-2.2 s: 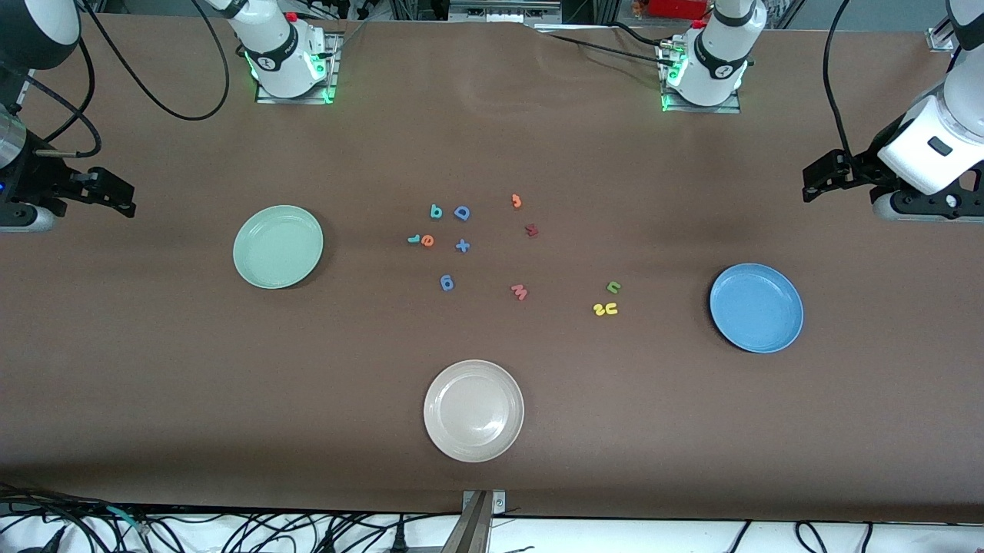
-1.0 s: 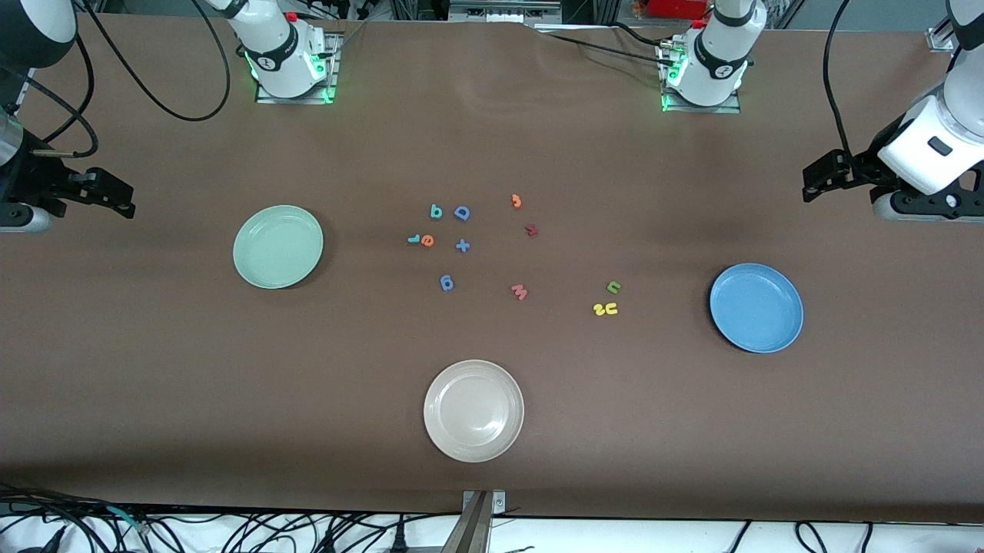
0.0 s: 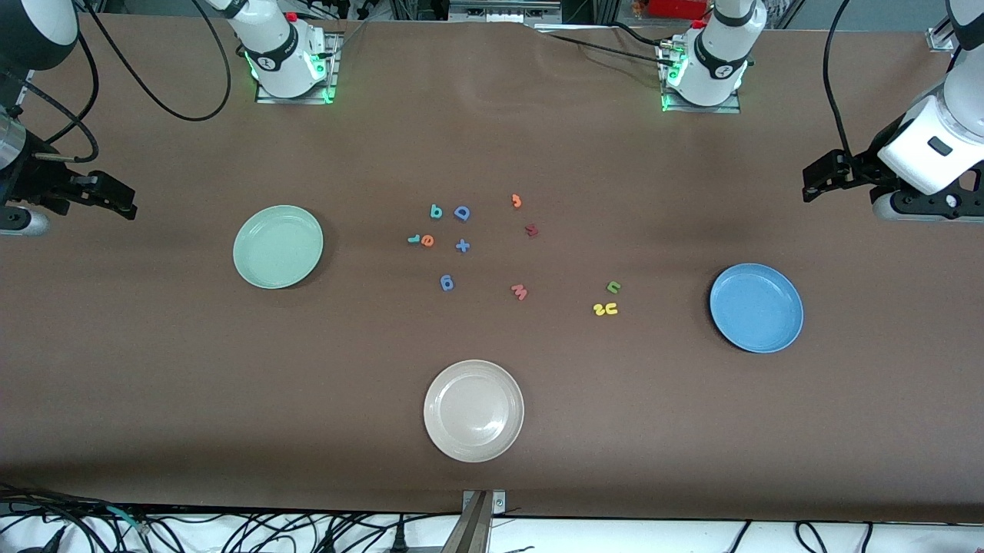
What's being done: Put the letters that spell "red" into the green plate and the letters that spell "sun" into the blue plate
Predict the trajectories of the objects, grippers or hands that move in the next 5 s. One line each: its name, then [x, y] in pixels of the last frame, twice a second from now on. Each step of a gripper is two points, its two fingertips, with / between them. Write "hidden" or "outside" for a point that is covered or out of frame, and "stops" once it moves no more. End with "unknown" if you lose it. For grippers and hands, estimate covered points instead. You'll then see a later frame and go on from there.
robot's left gripper: [806, 195]/[868, 197] [806, 195]/[868, 197] [806, 195]/[868, 197] [805, 195]/[866, 198] [805, 196]/[866, 198] [806, 196]/[867, 198] [806, 196]/[867, 198] [806, 196]/[867, 198] [806, 196]/[867, 198] [804, 199]/[865, 201] [770, 207]/[825, 212]

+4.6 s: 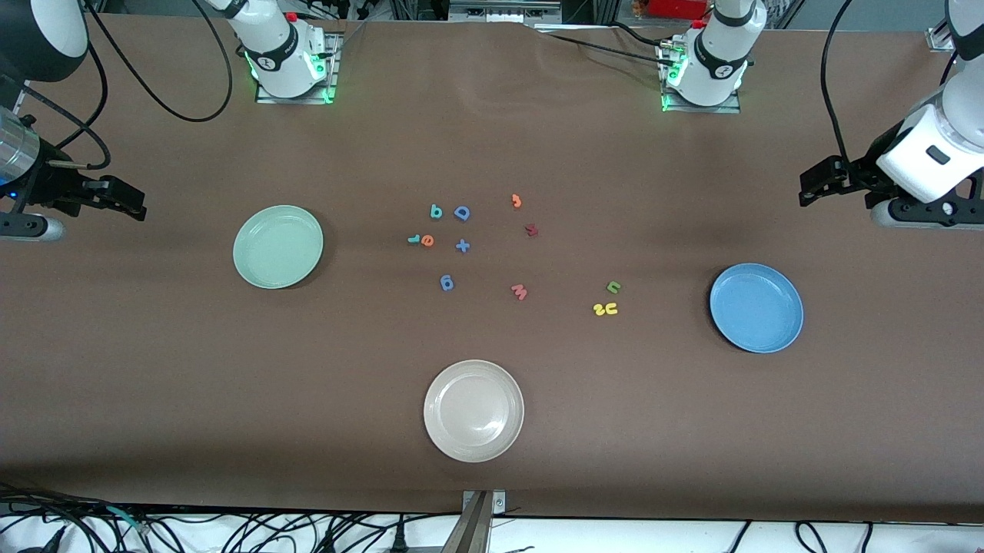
robot's left gripper: [803, 200]/[863, 202] [764, 209]/[818, 214] [696, 241]/[746, 250] [629, 259]/[673, 271] [608, 280]/[648, 291] [597, 278]/[635, 289] [598, 281]/[632, 290] [599, 283]/[629, 290] [607, 286]/[619, 289] [653, 284]/[667, 288] [720, 291]/[732, 297]
robot's right gripper: [82, 212]/[142, 216] [83, 212]/[143, 216] [87, 214]/[146, 218] [88, 214]/[147, 218] [118, 210]/[173, 220] [208, 207]/[253, 227] [323, 216]/[358, 244] [386, 222]/[410, 257] [410, 226]/[423, 263] [423, 225]/[430, 262] [420, 220]/[427, 255]

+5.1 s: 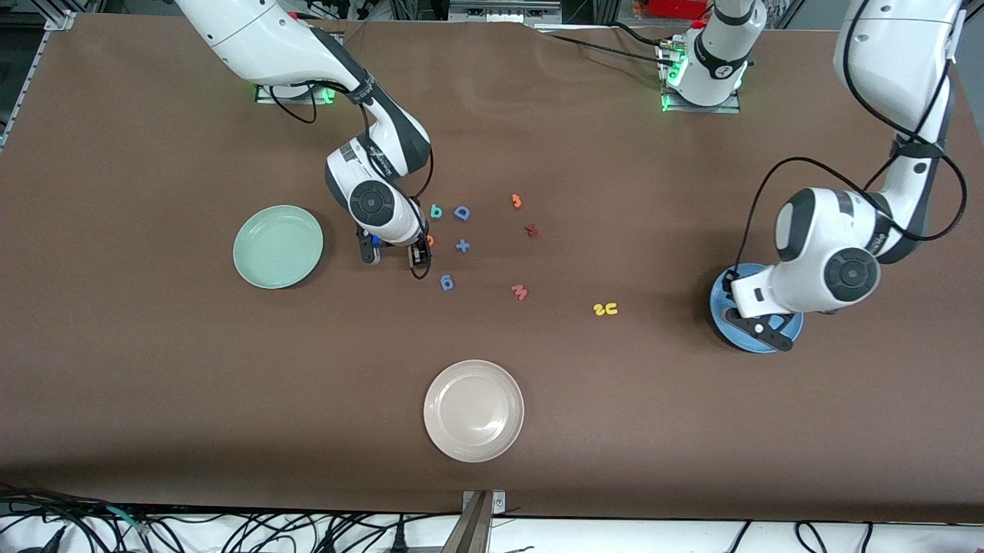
robot's left gripper: [730, 294]/[742, 300] [750, 305]/[768, 315] [765, 295]/[808, 318] [753, 289]/[800, 308] [733, 286]/[780, 302] [707, 292]/[755, 303] [671, 307]/[717, 316] [656, 314]/[701, 324] [621, 322]/[663, 329] [614, 322]/[656, 326] [610, 320]/[651, 321]
robot's right gripper: [421, 221]/[427, 255] [423, 225]/[428, 255] [426, 234]/[429, 251] [425, 240]/[425, 241] [385, 235]/[385, 236] [401, 226]/[404, 235] [416, 214]/[425, 250] [424, 217]/[432, 250] [422, 217]/[430, 248] [425, 222]/[432, 248] [428, 231]/[431, 243]

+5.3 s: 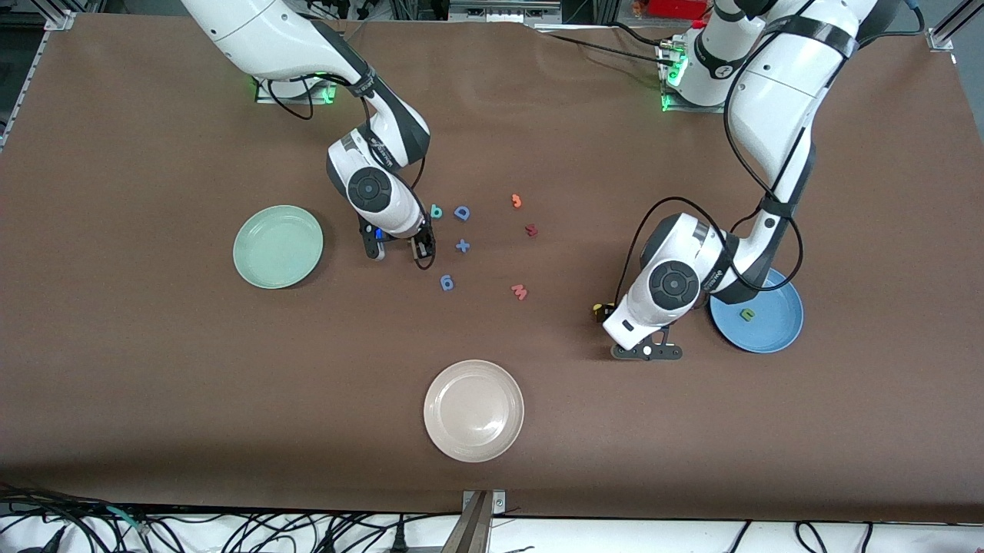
robot's left gripper: [610, 319]/[650, 321] [607, 317]/[647, 318] [603, 313]/[643, 313] [603, 313]/[644, 313] [604, 312]/[644, 312] [605, 309]/[645, 309] [611, 312]/[651, 307] [613, 318]/[646, 296] [627, 335]/[645, 300] [615, 331]/[628, 295] [611, 325]/[620, 298]
robot's right gripper: [428, 231]/[431, 242] [405, 231]/[408, 242] [318, 218]/[324, 230] [239, 214]/[248, 222] [254, 223]/[263, 230] [249, 221]/[269, 236] [243, 214]/[274, 238] [281, 213]/[312, 238] [340, 220]/[366, 248] [385, 226]/[407, 254] [399, 233]/[415, 256]

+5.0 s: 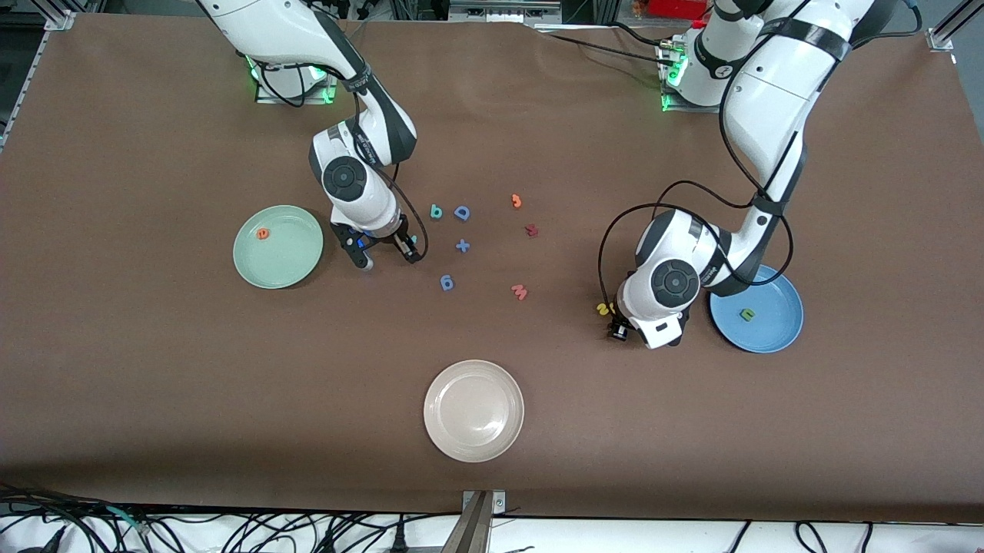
yellow letter n: hidden hidden hidden [649, 301] hidden hidden hidden [747, 284] stops
robot's left gripper: [611, 325]/[620, 298] [613, 318]/[616, 307] [620, 317]/[623, 305] [664, 306]/[672, 296] [714, 302]/[726, 295] [742, 300]/[757, 294] [702, 303]/[743, 289] [628, 305]/[667, 291] [596, 326]/[633, 313] [585, 319]/[621, 307] [585, 314]/[618, 302]
robot's right gripper: [399, 233]/[415, 256] [402, 237]/[413, 255] [403, 236]/[414, 255] [407, 234]/[418, 253] [413, 242]/[416, 248] [412, 242]/[415, 248] [364, 234]/[368, 240] [269, 225]/[274, 230] [274, 227]/[279, 231] [282, 230]/[288, 235] [272, 220]/[299, 240]

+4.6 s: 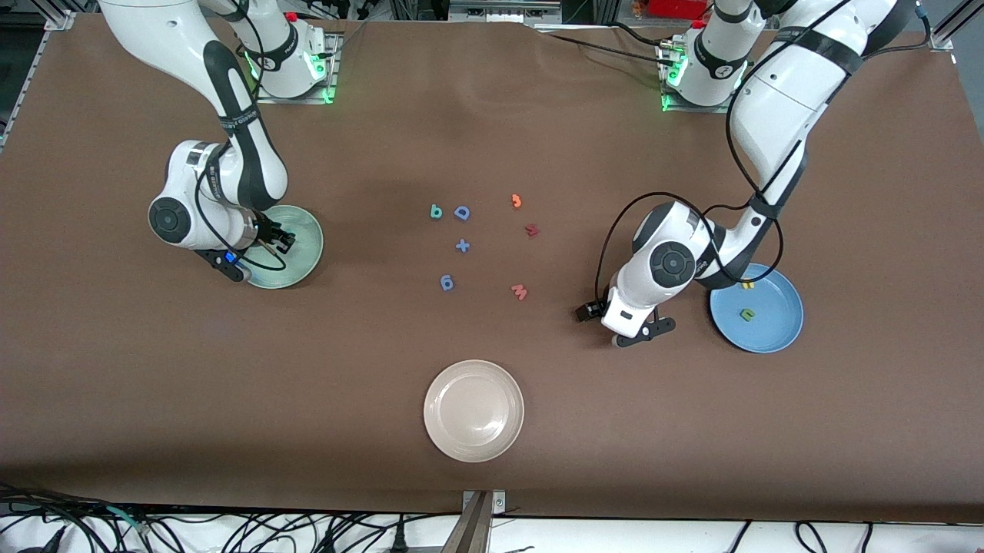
teal letter d: [437, 212] [437, 212] [437, 212] [437, 212] [437, 212] [437, 212] [437, 212] [437, 212] [437, 212] [381, 213] [344, 214]
robot's left gripper: [585, 315]/[620, 303] [586, 312]/[612, 304] [591, 308]/[608, 303] [605, 303]/[613, 300] [625, 303]/[633, 300] [701, 312]/[710, 312] [754, 308]/[763, 309] [740, 306]/[770, 311] [735, 307]/[777, 315] [749, 314]/[796, 322] [781, 280]/[840, 290]
robot's right gripper: [279, 228]/[291, 237] [273, 217]/[302, 238] [321, 203]/[357, 217] [384, 204]/[421, 209] [413, 214]/[449, 217] [418, 212]/[448, 217] [423, 212]/[443, 216] [427, 208]/[446, 212] [432, 209]/[442, 211] [398, 204]/[409, 208] [315, 215]/[326, 219]

